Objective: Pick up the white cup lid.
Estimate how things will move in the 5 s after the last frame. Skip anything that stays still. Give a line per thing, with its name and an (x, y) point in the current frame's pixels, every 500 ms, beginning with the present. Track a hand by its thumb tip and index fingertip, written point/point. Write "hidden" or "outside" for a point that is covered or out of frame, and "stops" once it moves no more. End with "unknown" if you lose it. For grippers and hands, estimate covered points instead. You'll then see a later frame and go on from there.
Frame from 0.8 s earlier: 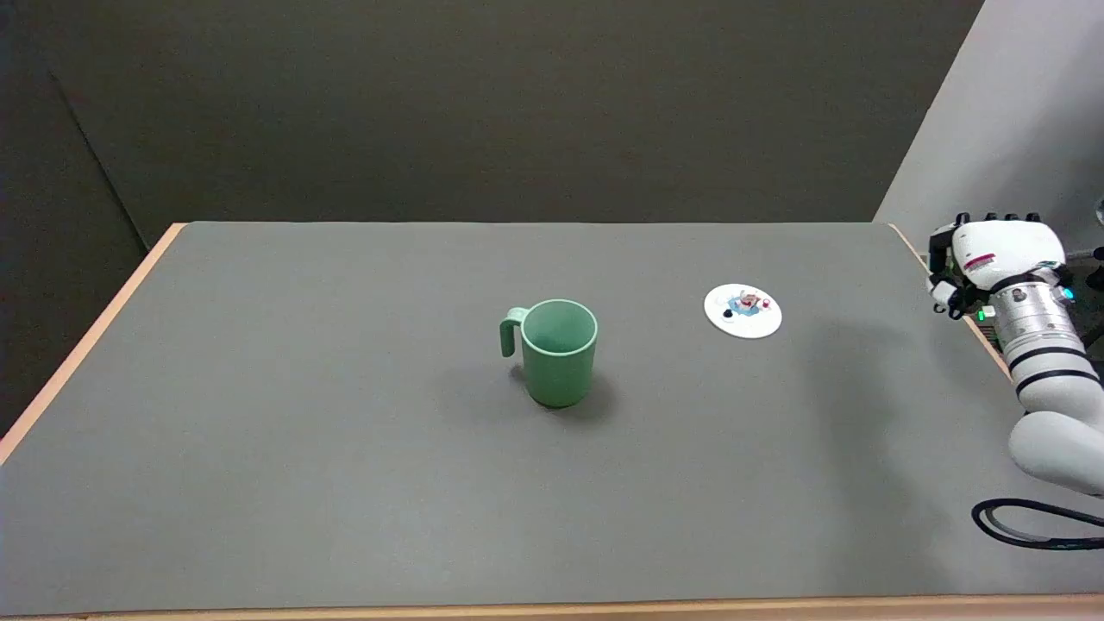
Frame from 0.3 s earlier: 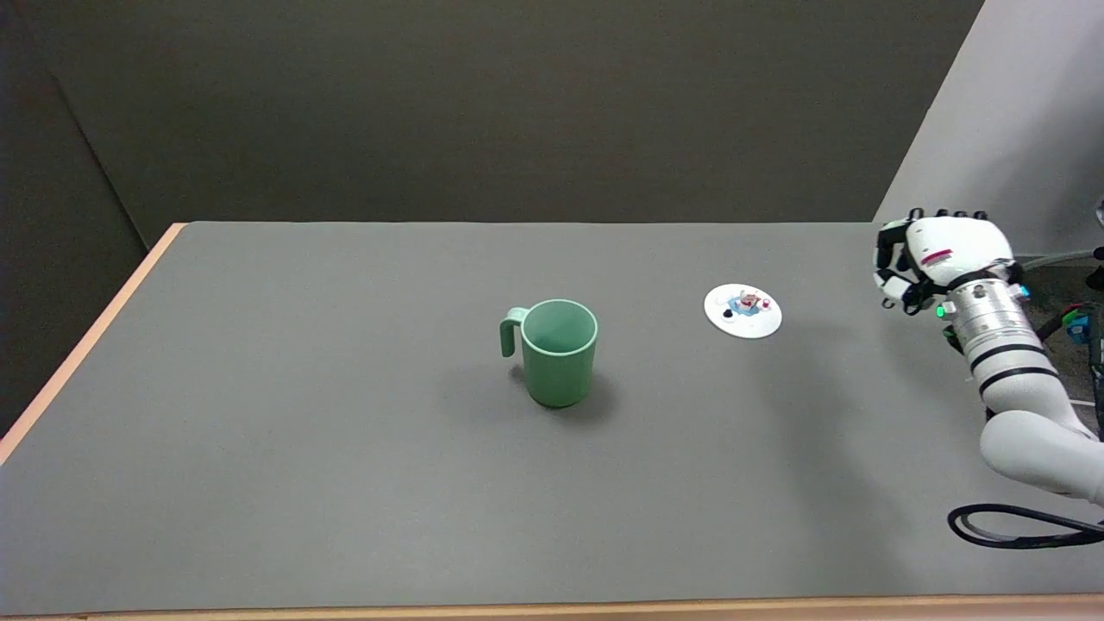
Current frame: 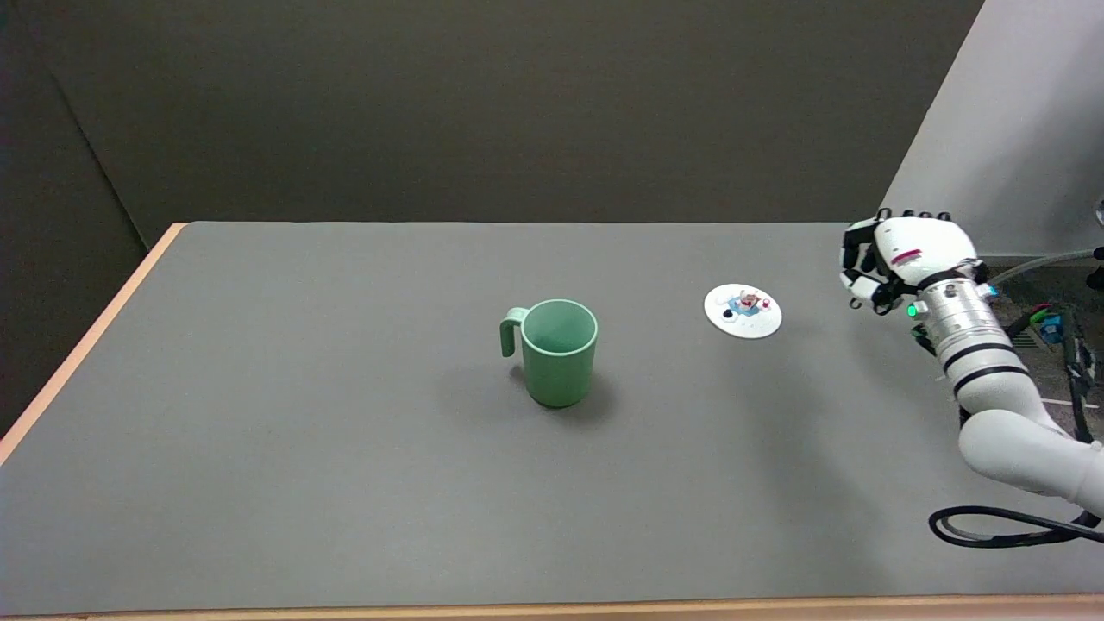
five-fingered robot hand: (845, 278)/(850, 269) (792, 272)/(796, 264) (757, 269)/(760, 262) (743, 271)/(745, 263) (741, 279)/(732, 253) (742, 287)/(726, 248) (743, 292)/(726, 254) (747, 296)/(730, 260) (752, 301)/(735, 265) (750, 307)/(734, 273) (749, 311)/(731, 279)

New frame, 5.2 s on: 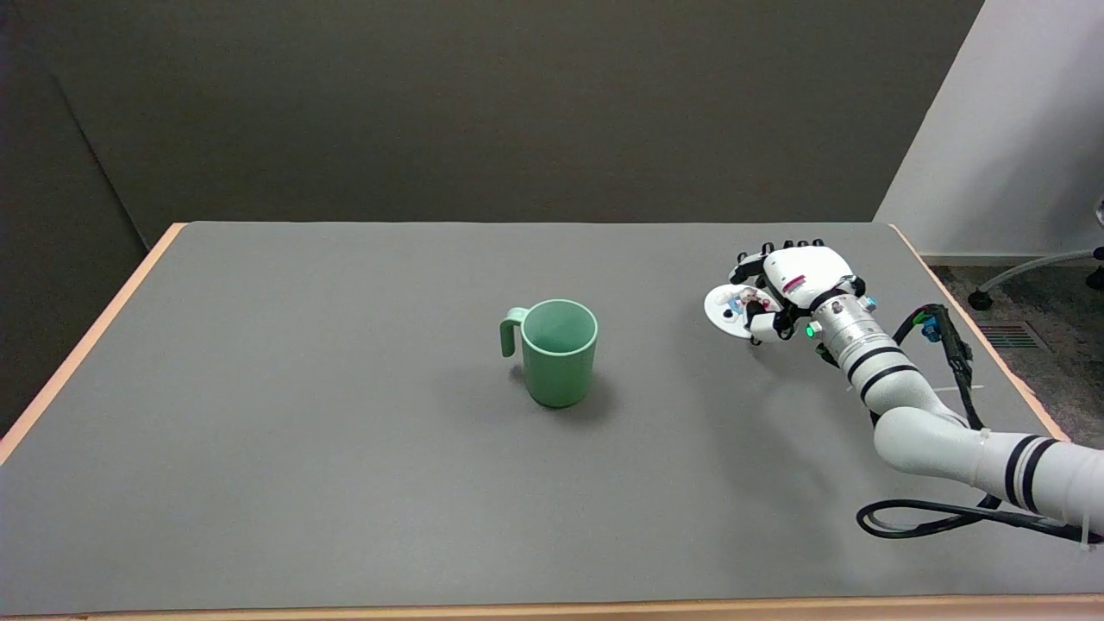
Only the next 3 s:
white cup lid: (743, 310) (743, 310) (747, 312) (731, 308) (714, 304) (676, 291) (645, 273)
five-fingered robot hand: (749, 312)/(731, 281) (749, 314)/(731, 285) (745, 312)/(745, 300) (730, 308)/(730, 295) (714, 304)/(714, 290) (680, 290)/(676, 278) (652, 269)/(649, 259)

